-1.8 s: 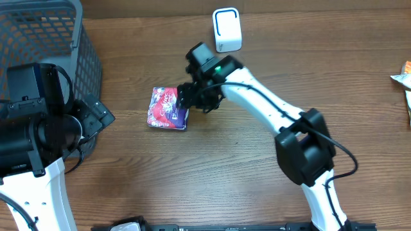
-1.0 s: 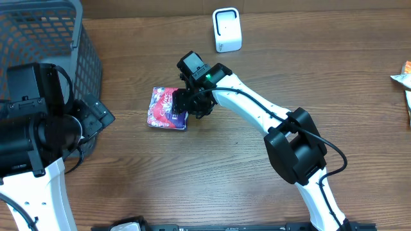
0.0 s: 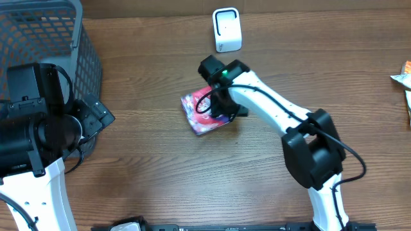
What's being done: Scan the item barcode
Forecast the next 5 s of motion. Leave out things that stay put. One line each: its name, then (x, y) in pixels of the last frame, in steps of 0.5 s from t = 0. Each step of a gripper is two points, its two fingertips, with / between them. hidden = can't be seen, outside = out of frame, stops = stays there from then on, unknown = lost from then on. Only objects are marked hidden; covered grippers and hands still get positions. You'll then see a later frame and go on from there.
red and purple packet: (205, 110) (208, 112) (209, 108) (209, 108) (209, 108) (209, 108) (192, 117) (171, 131) (165, 136) (165, 136) (200, 119)
robot's right gripper: (221, 115)/(240, 113) (198, 113)/(223, 100) (184, 118)/(201, 103) (191, 119)/(205, 106) (187, 127)/(201, 113) (195, 121)/(200, 116) (193, 111)/(193, 111) (200, 92)/(203, 92) (168, 127)/(187, 114) (179, 138)/(196, 128) (218, 116)/(241, 107)

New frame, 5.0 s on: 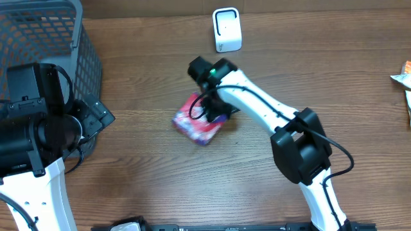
red and purple packet: (200, 119) (212, 117) (213, 112) (213, 112) (216, 111) (203, 108) (212, 109) (227, 112) (238, 113) (240, 111) (240, 109)
robot's right gripper: (218, 116)/(241, 107) (205, 111)/(231, 94) (196, 138)/(210, 120) (201, 132)/(210, 122) (208, 123)/(208, 123) (191, 109)/(191, 109) (211, 106)/(211, 106) (253, 101)/(264, 107) (261, 93)/(280, 97) (250, 106)/(261, 109) (253, 109)/(253, 109)

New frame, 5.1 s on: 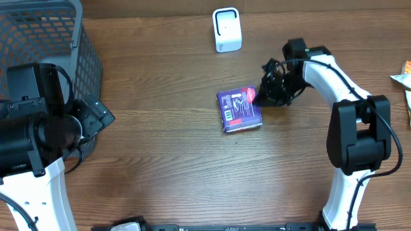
red and purple packet: (240, 109) (256, 99) (267, 100) (267, 100) (270, 101) (274, 105) (279, 111) (283, 116) (282, 115) (245, 112) (245, 112)
robot's right gripper: (254, 104)/(254, 104) (265, 90)/(265, 90) (254, 91)/(277, 91) (281, 93)/(304, 99) (281, 107)/(281, 107) (291, 89)/(291, 89) (238, 104)/(242, 103) (297, 89)/(301, 89) (303, 107)/(303, 107) (252, 105)/(257, 106) (249, 103)/(274, 109)

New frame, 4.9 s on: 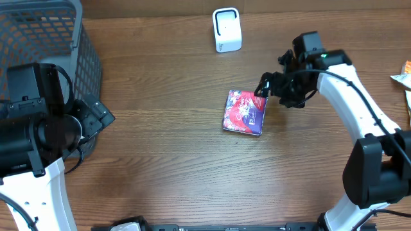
red and purple packet: (245, 112) (245, 112) (244, 108) (243, 105) (237, 61) (232, 13) (232, 22) (259, 19) (319, 4) hidden hidden
robot's right gripper: (253, 97)/(278, 104) (245, 108)/(271, 117) (238, 116)/(261, 123) (248, 116)/(249, 116) (237, 43)/(238, 44) (233, 20)/(233, 21) (232, 29)/(232, 30) (251, 27)/(251, 27) (402, 48)/(402, 49) outside outside

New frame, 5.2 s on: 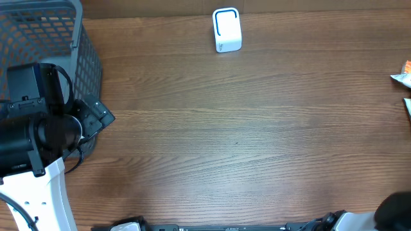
robot's right gripper: outside (342, 82)/(365, 108) (329, 128)/(355, 155) (330, 131)/(357, 158) (330, 121)/(355, 144) (309, 130)/(337, 131) (297, 136)/(327, 127) (306, 130)/(339, 124) (316, 128)/(349, 130) (318, 128)/(354, 130) (318, 128)/(355, 130)

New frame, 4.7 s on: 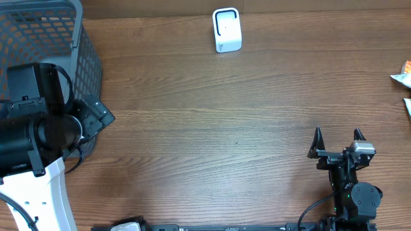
robot's left gripper: (69, 143)/(104, 114) (69, 143)/(104, 114) (69, 143)/(104, 114) (69, 143)/(104, 114) (69, 143)/(104, 114) (69, 133)/(106, 107) (107, 122)/(148, 127) (116, 146)/(156, 154) (119, 131)/(157, 138) (122, 128)/(158, 132) (121, 135)/(155, 135)

